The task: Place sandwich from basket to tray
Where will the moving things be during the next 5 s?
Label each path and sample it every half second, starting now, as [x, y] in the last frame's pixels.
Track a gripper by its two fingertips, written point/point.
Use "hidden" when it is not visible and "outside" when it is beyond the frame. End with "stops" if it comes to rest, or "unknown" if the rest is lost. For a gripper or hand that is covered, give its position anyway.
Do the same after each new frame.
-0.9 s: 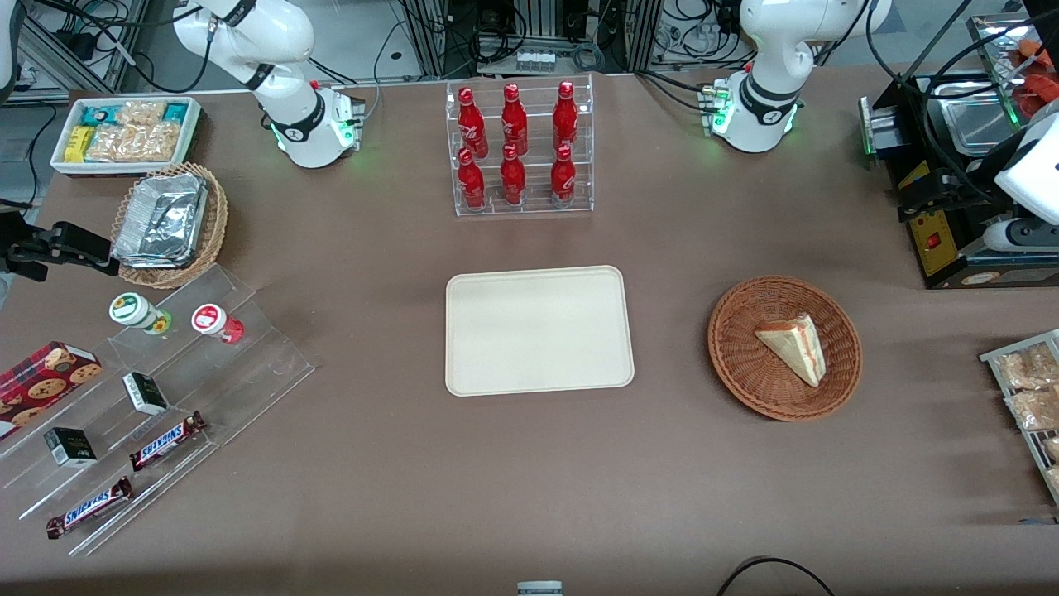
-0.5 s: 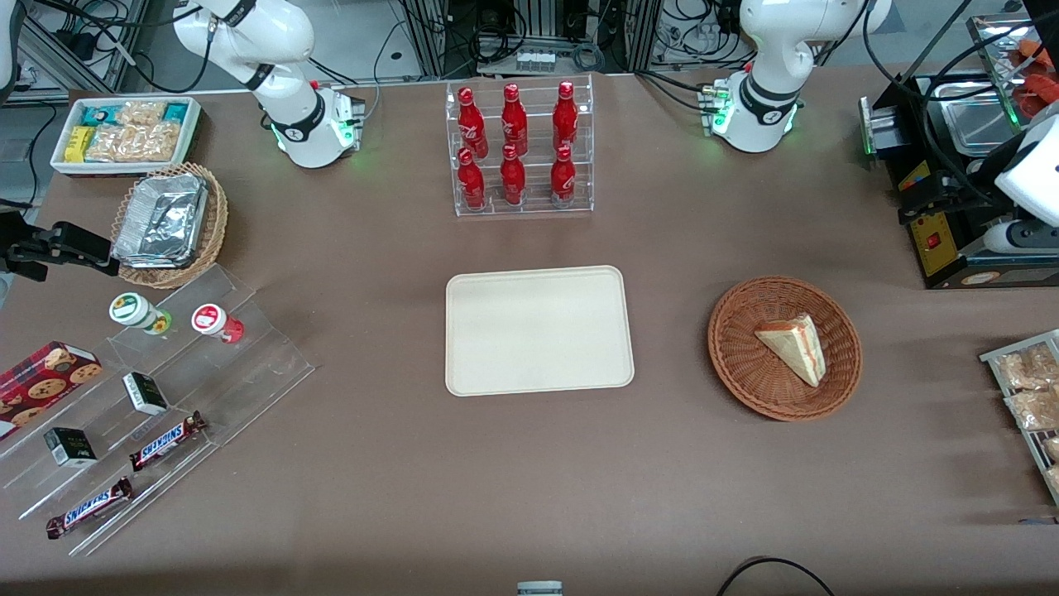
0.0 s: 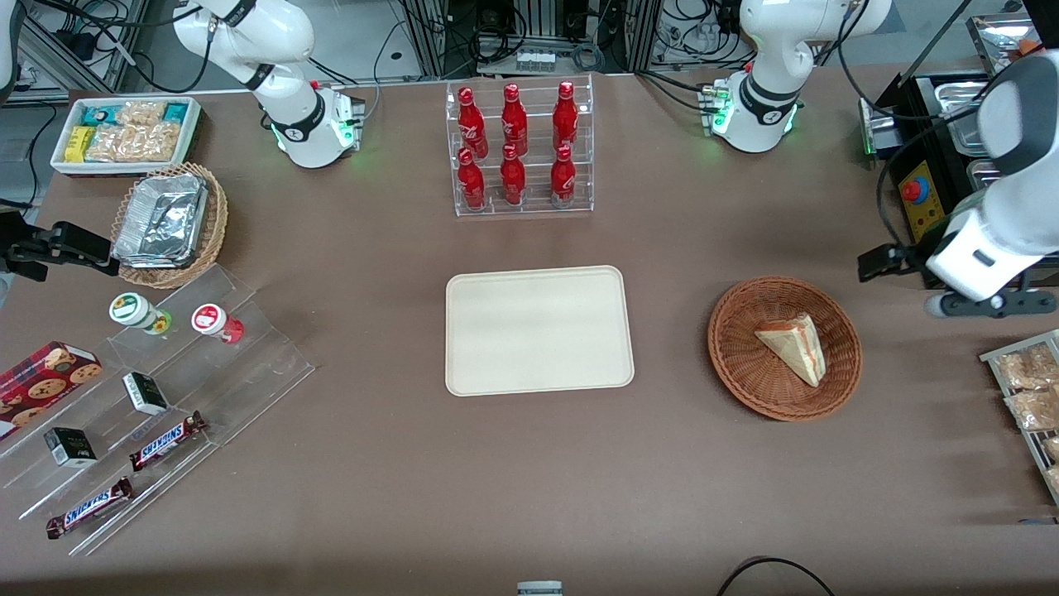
triangular sandwich: [794, 348] [794, 348] [794, 348] [794, 348] [794, 348] [794, 348] [794, 348] [794, 348] [797, 348] [780, 344] [722, 338]
gripper: [863, 277]/[923, 274] [833, 308]/[881, 289] [814, 318]/[853, 292] [788, 331]/[823, 304] [784, 335]/[818, 309] [782, 337]/[816, 311] [780, 341]/[813, 315] [783, 339]/[804, 321] [794, 332]/[803, 325] [779, 328]/[786, 324] [716, 314]/[724, 311]

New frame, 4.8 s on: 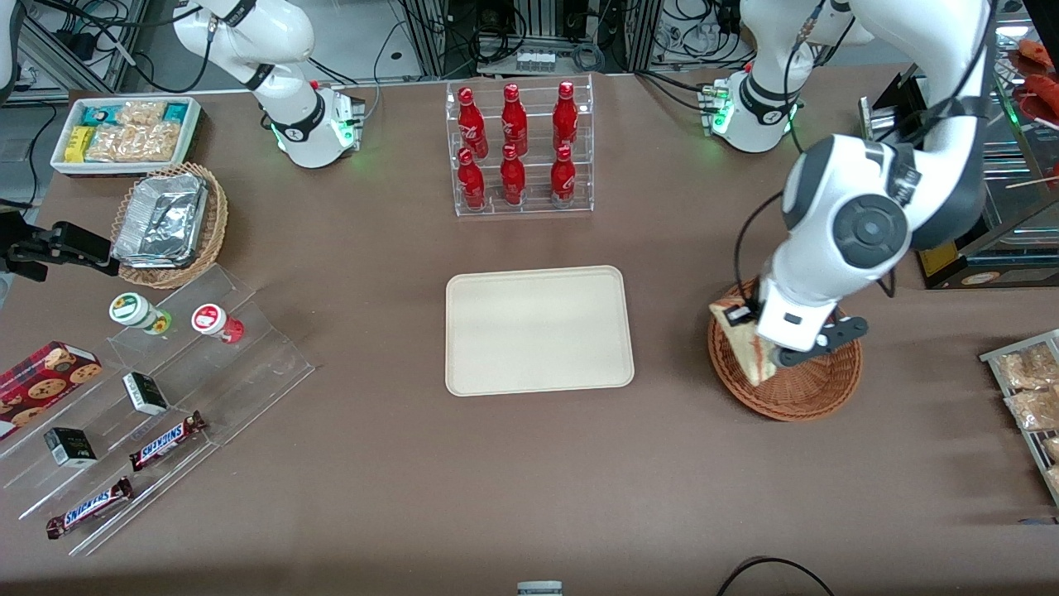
triangular sandwich: [746, 339] [681, 334] [616, 330] [551, 325] [543, 322] [537, 320] stops
gripper: [742, 318]/[750, 314] [655, 303]/[663, 301] [588, 294]/[596, 293] [548, 300]/[555, 299] [533, 297]/[540, 297] [531, 296]/[538, 296] [524, 298]/[544, 296] [510, 298]/[555, 295] [550, 295]/[601, 286] [643, 286]/[699, 268] [731, 262]/[792, 246]

